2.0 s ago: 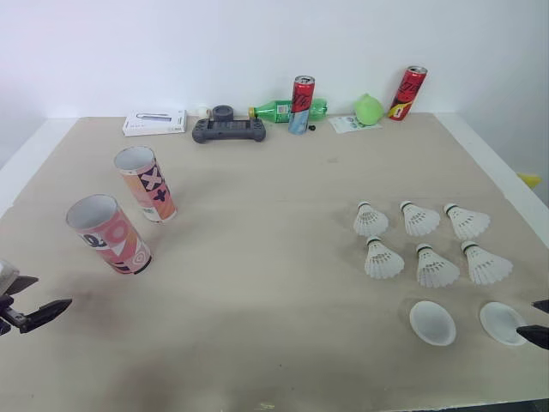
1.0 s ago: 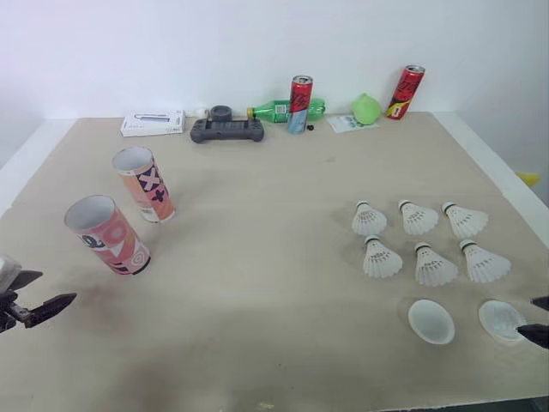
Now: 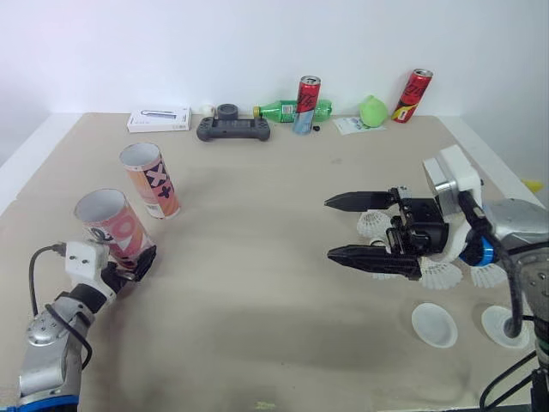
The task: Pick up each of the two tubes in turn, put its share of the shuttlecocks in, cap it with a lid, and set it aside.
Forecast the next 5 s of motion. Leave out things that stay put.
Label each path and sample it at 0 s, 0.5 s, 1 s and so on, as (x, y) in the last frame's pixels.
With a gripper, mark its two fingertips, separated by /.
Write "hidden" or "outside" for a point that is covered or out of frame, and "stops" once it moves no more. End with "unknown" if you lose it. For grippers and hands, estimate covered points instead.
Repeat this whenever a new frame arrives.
pink tube with lettering: (114, 230) (115, 221) (159, 237) (193, 237) (201, 240) (208, 241) (214, 242) (220, 243) (224, 242) stops
white shuttlecock: (384, 259) (384, 260) (385, 260) (383, 259) (383, 260) (385, 261) (352, 236) hidden hidden hidden hidden
left gripper: (110, 239)/(155, 245) (111, 230)/(156, 232) (146, 246)/(181, 264) (175, 245)/(197, 272) (183, 246)/(198, 275) (191, 246)/(203, 276) (197, 246)/(209, 276) (201, 246)/(214, 275) (206, 245)/(218, 274) stops
right gripper: (327, 254)/(323, 203) (325, 255)/(323, 206) (341, 279)/(362, 244) (349, 284)/(390, 268) (344, 265)/(390, 258) (359, 259)/(386, 256) (337, 243)/(346, 237) (306, 233)/(316, 216) (293, 237)/(308, 203) (325, 251)/(358, 228) (342, 237)/(386, 231)

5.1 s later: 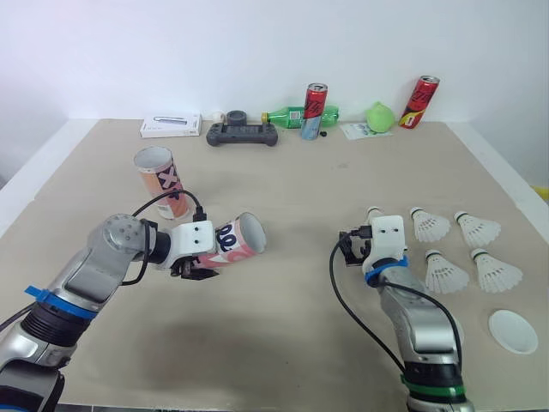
pink tube with lettering: (225, 243) (223, 243) (223, 243) (225, 242) (229, 241) (232, 242) (236, 244) (240, 245) (245, 244) (250, 242) (256, 241)
orange tube with X pattern: (161, 183) (160, 184) (159, 184) (162, 183) (166, 182) (171, 183) (177, 184) (180, 185) (186, 183) (192, 182) (198, 180)
white shuttlecock: (380, 225) (373, 221) (341, 210) (303, 201) hidden hidden hidden hidden hidden hidden hidden
white shuttlecock: (444, 273) (443, 272) (444, 272) (446, 273) (450, 277) (455, 280) (460, 283) (466, 288) (421, 270) (363, 247) (305, 223)
white shuttlecock: (429, 225) (428, 224) (428, 224) (430, 225) (434, 227) (439, 230) (445, 234) (452, 238) (458, 241) (464, 244) (470, 246)
white round lid: (441, 330) (440, 329) (441, 330) (442, 331) (445, 334) (450, 337) (455, 339) (460, 349) (466, 354) (473, 359) (479, 363)
left gripper: (208, 245)/(220, 274) (206, 246)/(218, 274) (206, 246)/(218, 274) (208, 245)/(220, 274) (211, 245)/(223, 273) (214, 245)/(227, 274) (218, 247)/(230, 275) (221, 248)/(233, 277) (226, 247)/(238, 276) (231, 246)/(243, 275) (237, 245)/(249, 274)
right gripper: (342, 233)/(388, 228) (347, 219)/(376, 217) (329, 216)/(339, 211) (290, 220)/(298, 205) (287, 233)/(296, 199) (334, 260)/(357, 231) (414, 294)/(461, 288) (416, 285)/(470, 283) (377, 268)/(419, 265) (333, 251)/(357, 248) (289, 235)/(296, 230)

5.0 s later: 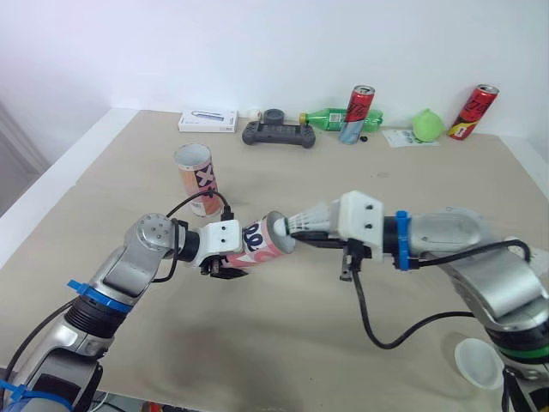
pink tube with lettering: (256, 241) (254, 241) (253, 241) (252, 241) (250, 240) (275, 224) (297, 215) (298, 230) stops
white shuttlecock: (305, 223) (286, 229) (266, 234) hidden (262, 235) (282, 212) (301, 199) (300, 216) stops
white round lid: (479, 363) (477, 361) (475, 359) (471, 357) (473, 358) (473, 357) (472, 355) (470, 353) (458, 319) (442, 278) (426, 288)
left gripper: (237, 245)/(249, 274) (235, 245)/(247, 273) (234, 244)/(246, 272) (232, 244)/(244, 272) (232, 244)/(244, 272) (258, 231)/(280, 256) (282, 225)/(312, 246) (284, 238)/(314, 257) stops
right gripper: (289, 235)/(296, 230) (284, 234)/(287, 229) (278, 233)/(279, 228) (264, 236)/(265, 231) (284, 223)/(284, 218) (382, 271)/(376, 241) (458, 328)/(446, 279) (463, 342)/(452, 301) (448, 310)/(441, 284) (428, 265)/(427, 257) (415, 276)/(413, 270)

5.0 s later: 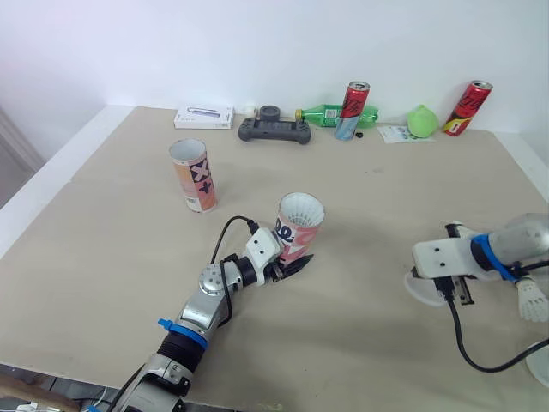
white round lid: (426, 288) (420, 303) (421, 307) (366, 240) (303, 182) (304, 200) (304, 203) (304, 205) stops
right gripper: (415, 276)/(413, 270) (413, 294)/(405, 270) (411, 294)/(409, 283) (361, 225)/(361, 220) (299, 164)/(301, 155) (301, 185)/(301, 175) (303, 196)/(300, 169) (305, 205)/(298, 167) (302, 207)/(297, 181) (298, 208)/(296, 194) (296, 208)/(295, 203)

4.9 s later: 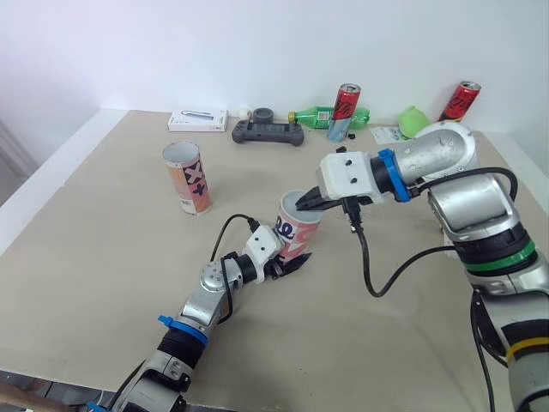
pink tube with lettering: (299, 227) (297, 227) (281, 234) (278, 234) (263, 230) (247, 223) (260, 215) (465, 220) hidden hidden hidden
orange tube with X pattern: (187, 178) (189, 178) (180, 178) (178, 177) (175, 176) (170, 175) (174, 173) (169, 175) stops
white shuttlecock: (461, 239) (463, 240) (457, 237) (454, 236) (452, 236) (446, 234) (451, 237) (447, 234) stops
white round lid: (302, 207) (300, 207) (283, 214) (280, 211) (263, 209) (247, 201) (262, 194) hidden hidden hidden hidden
left gripper: (283, 234)/(311, 253) (282, 235)/(311, 254) (264, 239)/(297, 267) (241, 230)/(258, 263) (221, 216)/(240, 249) (210, 226)/(230, 258) (214, 213)/(236, 244) (308, 191)/(324, 228) (348, 186)/(359, 227) (352, 191)/(361, 234) (355, 196)/(363, 241)
right gripper: (296, 209)/(295, 204) (295, 204)/(296, 198) (319, 266)/(340, 238) (280, 270)/(301, 242) (255, 265)/(275, 238) (239, 256)/(259, 236) (251, 250)/(272, 233) outside outside outside outside

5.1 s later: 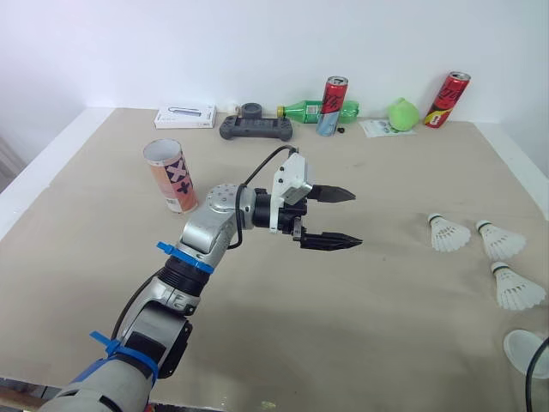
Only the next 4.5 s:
orange tube with X pattern: (171, 176) (168, 176) (160, 177) (174, 172) (174, 171) (173, 167) (186, 172) (226, 207) (234, 222) (238, 221)
white shuttlecock: (448, 233) (446, 231) (439, 228) (451, 235) (451, 234) (450, 234) (449, 233) (442, 229) (444, 231) (412, 205)
left gripper: (356, 197)/(363, 242) (341, 196)/(351, 237) (261, 189)/(289, 213) (172, 208)/(215, 213) (159, 194)/(197, 197) (164, 180)/(201, 182) (175, 180)/(207, 189) (214, 206)/(226, 233) (222, 222)/(229, 247) (226, 221)/(233, 246)
right gripper: outside outside (378, 208)/(424, 180) (294, 223)/(316, 188) (275, 217)/(296, 185) (281, 221)/(303, 190) (310, 224)/(343, 202) (389, 234)/(438, 233) (401, 230)/(449, 232) (391, 203)/(407, 203)

